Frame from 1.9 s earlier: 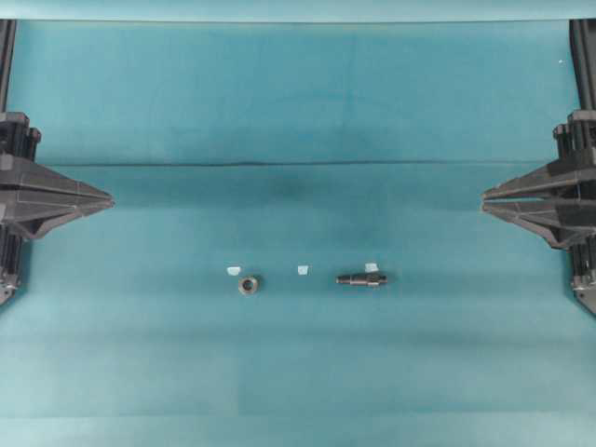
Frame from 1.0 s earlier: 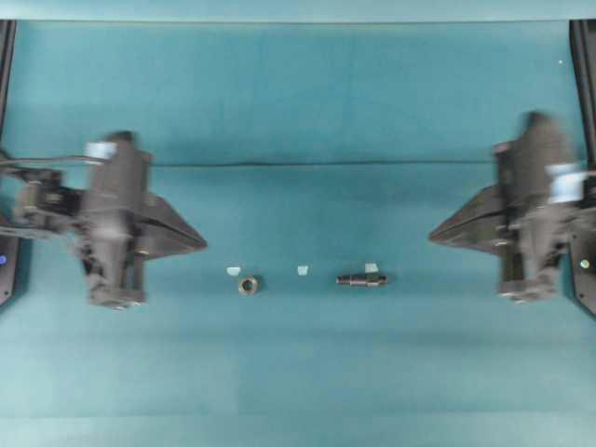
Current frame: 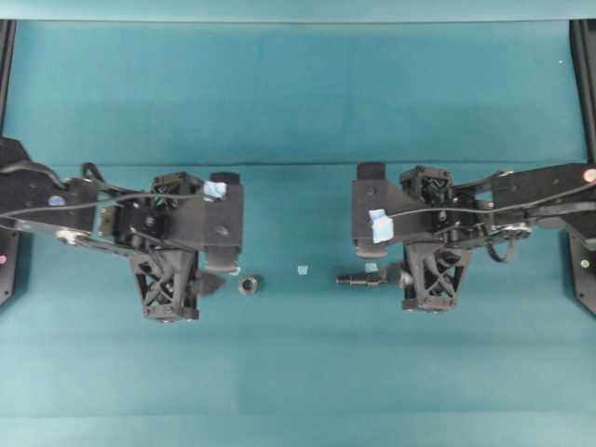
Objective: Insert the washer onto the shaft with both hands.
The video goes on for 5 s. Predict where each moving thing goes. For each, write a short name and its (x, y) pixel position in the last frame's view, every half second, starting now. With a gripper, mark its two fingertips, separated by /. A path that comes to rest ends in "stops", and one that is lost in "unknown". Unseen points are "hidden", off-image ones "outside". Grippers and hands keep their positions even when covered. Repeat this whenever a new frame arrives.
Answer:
robot's left gripper: (232, 245)/(229, 293) (238, 248)/(231, 308) (252, 256)/(248, 313) (257, 259)/(253, 315) (256, 261)/(254, 316) (254, 262)/(253, 316) (254, 262)/(253, 316) (254, 262)/(253, 316) (254, 268)/(253, 308) (253, 277)/(253, 298) (253, 277)/(253, 298)
robot's right gripper: (382, 268)/(382, 243) (372, 293)/(371, 229) (374, 303)/(372, 241) (374, 307)/(372, 246) (375, 307)/(372, 247) (373, 308)/(371, 248) (371, 306)/(370, 246) (371, 306)/(370, 247) (371, 299)/(370, 253) (369, 281)/(369, 272) (371, 279)/(370, 274)

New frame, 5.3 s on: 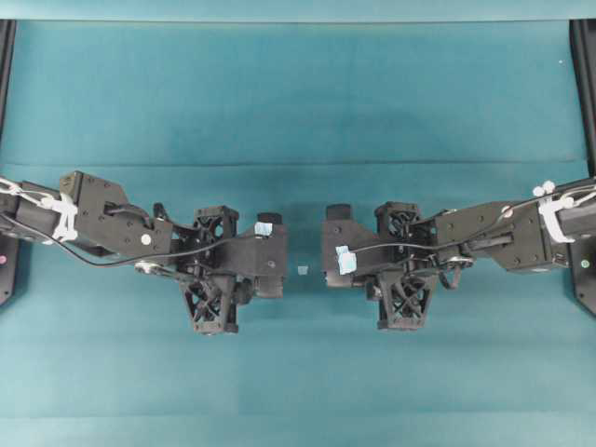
metal ring washer: (247, 284) (247, 284) (247, 284) (245, 277) (247, 270) (262, 267) (275, 267) (285, 269) (296, 273) (307, 279) (316, 283)
dark stepped metal shaft: (361, 279) (361, 279) (361, 279) (348, 274) (341, 271) (346, 274) (343, 275) (339, 283) stops
robot's left gripper: (253, 277)/(253, 298) (253, 277)/(252, 298) (253, 277)/(252, 298) (250, 269)/(250, 291) (253, 260)/(252, 283) (266, 256)/(265, 280) (278, 257)/(277, 281) (285, 257)/(285, 280) (304, 263)/(304, 286) (309, 270)/(308, 293) (318, 272)/(318, 295)
robot's right gripper: (371, 279)/(370, 273) (369, 279)/(369, 273) (370, 280)/(369, 274) (357, 275)/(357, 269) (347, 271)/(347, 265) (355, 276)/(355, 270) (351, 277)/(351, 270) (346, 280)/(346, 274) (344, 290)/(344, 284) stops

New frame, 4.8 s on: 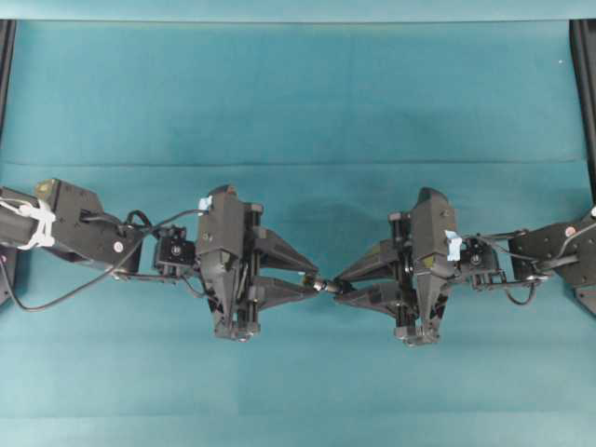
metal ring washer: (313, 282) (320, 283) (324, 285) (327, 287) stops
robot's left gripper: (316, 271)/(315, 294) (321, 273)/(321, 296) (324, 275)/(324, 298) (329, 276)/(329, 298) (333, 277)/(333, 300) (340, 280)/(340, 302) (339, 274)/(341, 306) (340, 258)/(342, 313) (311, 248)/(314, 303) (250, 240)/(251, 296) (238, 240)/(238, 295)

